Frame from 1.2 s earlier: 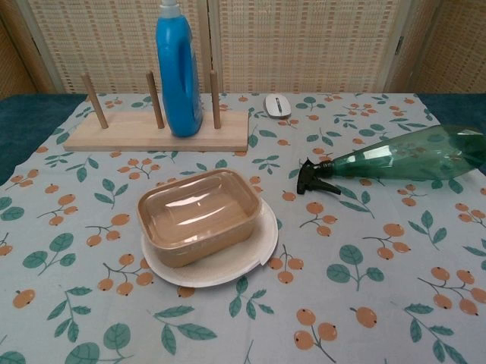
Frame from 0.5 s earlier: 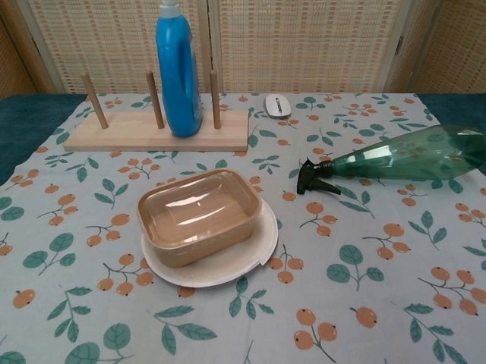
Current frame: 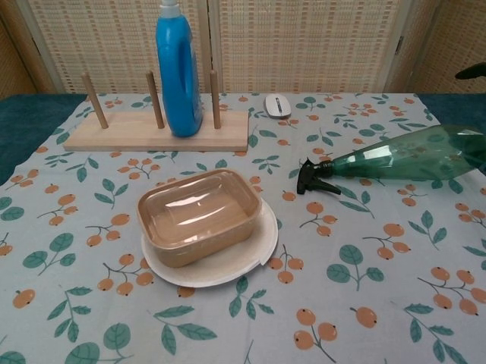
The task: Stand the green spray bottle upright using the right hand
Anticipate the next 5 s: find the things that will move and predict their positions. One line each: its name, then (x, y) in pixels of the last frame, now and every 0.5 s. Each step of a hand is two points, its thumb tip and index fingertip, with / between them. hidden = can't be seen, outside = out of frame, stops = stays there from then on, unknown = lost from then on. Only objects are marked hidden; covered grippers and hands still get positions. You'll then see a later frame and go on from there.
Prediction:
green spray bottle: (408, 157) (408, 157) (408, 157) (408, 157) (408, 157) (409, 159) (406, 157) (400, 134) (393, 98) (374, 79) (361, 97)
right robot hand: (484, 157)/(456, 77) (418, 170)/(383, 103) (375, 173)/(346, 119) (363, 179)/(340, 135) (355, 180)/(343, 148) (355, 179)/(348, 155) (351, 172)/(348, 148) (350, 136)/(352, 110) (352, 82)/(361, 55) (358, 39)/(377, 17) (370, 51)/(393, 27)

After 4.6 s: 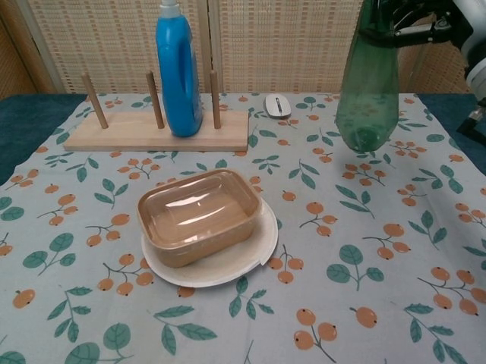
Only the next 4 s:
green spray bottle: (370, 77) (358, 102) (357, 102) (355, 105) stops
right robot hand: (360, 32)/(380, 11) (372, 56)/(396, 31) (364, 60)/(387, 33) (361, 61)/(385, 36) (357, 63)/(378, 38) (352, 72)/(377, 37) (357, 91)/(385, 32) (367, 100)/(391, 34) outside

